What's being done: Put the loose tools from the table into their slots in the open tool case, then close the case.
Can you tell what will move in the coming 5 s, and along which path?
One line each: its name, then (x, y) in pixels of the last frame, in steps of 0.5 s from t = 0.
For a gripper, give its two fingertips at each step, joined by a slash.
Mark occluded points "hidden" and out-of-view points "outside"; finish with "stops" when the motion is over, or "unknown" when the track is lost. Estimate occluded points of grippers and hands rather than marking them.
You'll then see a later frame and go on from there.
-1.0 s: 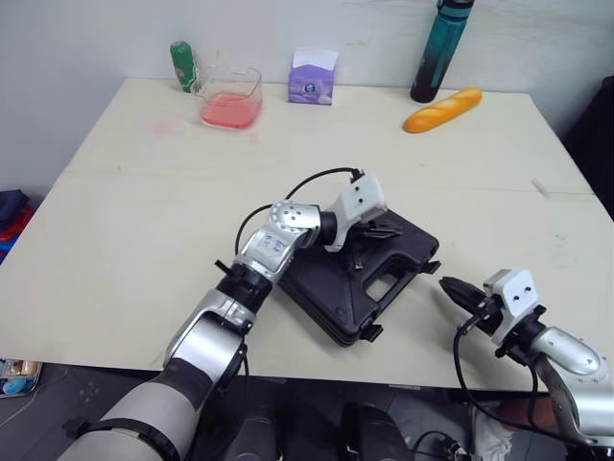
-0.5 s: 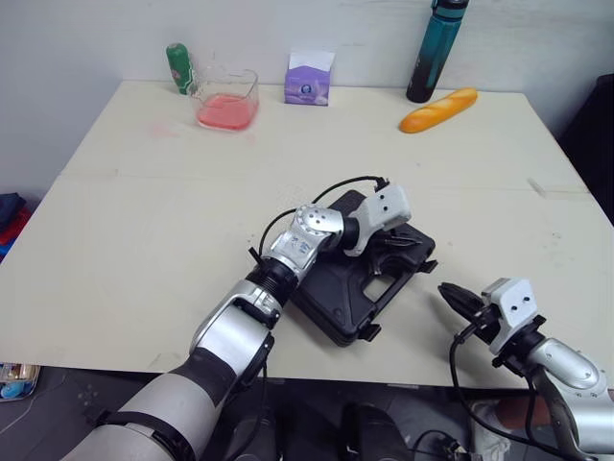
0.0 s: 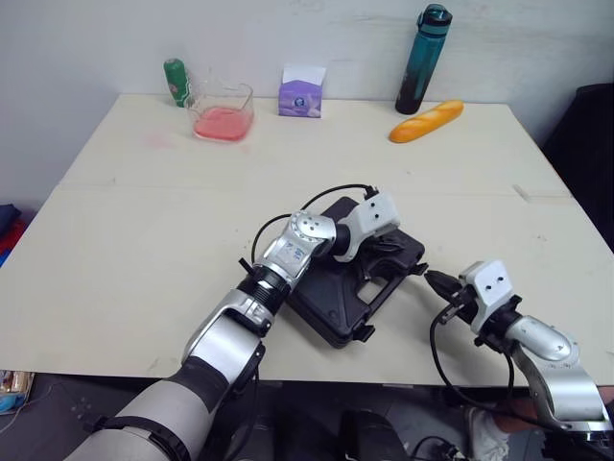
left gripper: (405, 246)/(402, 251) (394, 241)/(391, 246) (390, 243)/(389, 248) (389, 244)/(387, 249) (388, 244)/(385, 249) (386, 247)/(383, 252) (376, 260)/(374, 265) (362, 295)/(359, 300) (353, 308)/(351, 314) (349, 307)/(347, 313) (346, 303)/(344, 309)
right gripper: (424, 275)/(427, 271) (411, 269)/(413, 265) (408, 268)/(411, 264) (406, 269)/(409, 265) (404, 269)/(407, 266) (407, 274)/(410, 269) (423, 290)/(426, 285) (396, 330)/(398, 324) (378, 344)/(379, 338) (365, 340)/(367, 334) (361, 337)/(363, 331)

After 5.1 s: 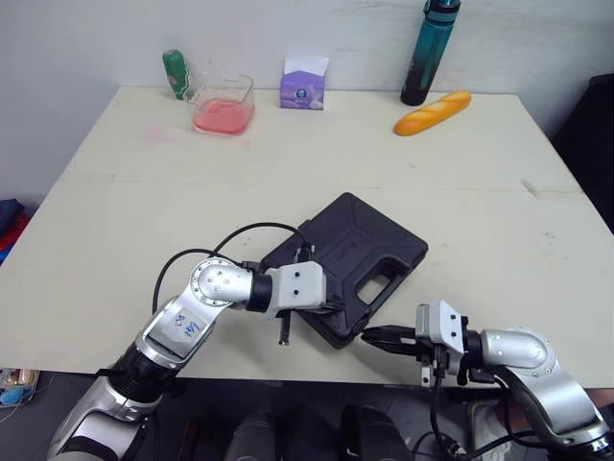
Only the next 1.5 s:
left gripper: (345, 303)/(343, 308) (335, 299)/(334, 305) (280, 278)/(280, 288) (187, 255)/(196, 281)
right gripper: (361, 336)/(363, 330) (366, 332)/(368, 327) (421, 310)/(423, 303) (499, 252)/(502, 241)

